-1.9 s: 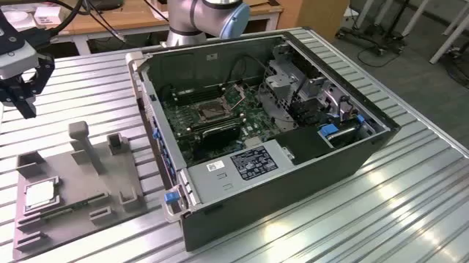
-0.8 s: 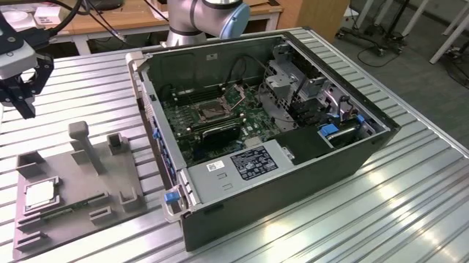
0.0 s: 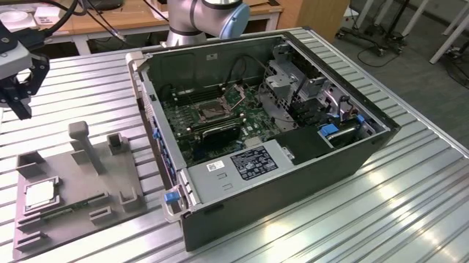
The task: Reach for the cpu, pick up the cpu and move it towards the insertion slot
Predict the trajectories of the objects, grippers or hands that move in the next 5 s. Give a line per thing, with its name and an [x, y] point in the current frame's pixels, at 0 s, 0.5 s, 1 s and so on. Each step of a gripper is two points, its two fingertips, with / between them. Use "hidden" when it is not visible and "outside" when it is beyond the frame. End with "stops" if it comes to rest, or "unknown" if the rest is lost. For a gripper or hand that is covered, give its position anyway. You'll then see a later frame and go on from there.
gripper: [29, 115]/[28, 115] [28, 115]/[28, 115] [28, 115]/[27, 115] [26, 116]/[25, 116] [22, 116]/[22, 117] [21, 117]/[20, 117] [21, 117]/[20, 117] [20, 117]/[19, 117] [17, 118]/[16, 118] stops

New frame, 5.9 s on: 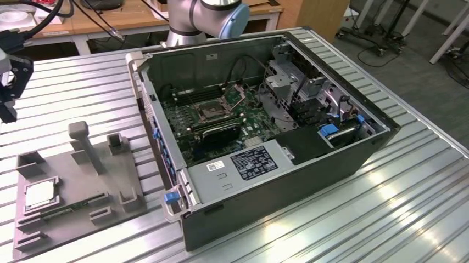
gripper: [14, 118]/[14, 118] [10, 119]/[10, 119] [5, 120]/[4, 120] [2, 122]/[1, 122] [1, 122]/[0, 122] [0, 122]/[0, 122] [3, 122]/outside [10, 120]/outside [17, 118]/outside [21, 116]/outside [21, 116]/outside

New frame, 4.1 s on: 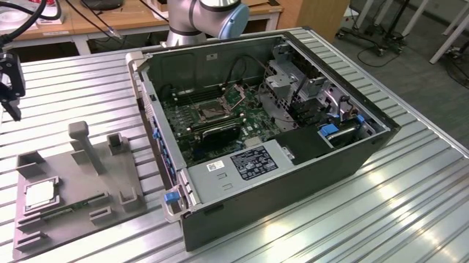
gripper: [19, 117]/outside [21, 116]/outside [21, 116]/outside [21, 118]/outside [20, 120]/outside [20, 121]/outside [21, 122]/outside [22, 123]/outside [23, 124]/outside stops

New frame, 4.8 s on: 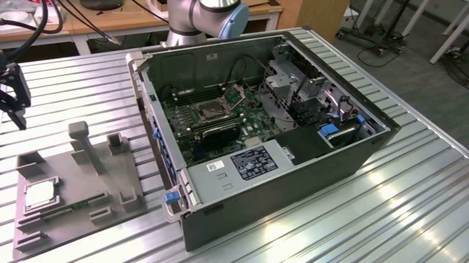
gripper: [24, 126]/outside [24, 127]/outside [25, 127]/outside [25, 128]/outside [26, 129]/outside [26, 130]/outside [27, 131]/outside [27, 132]/outside [29, 133]/outside stops

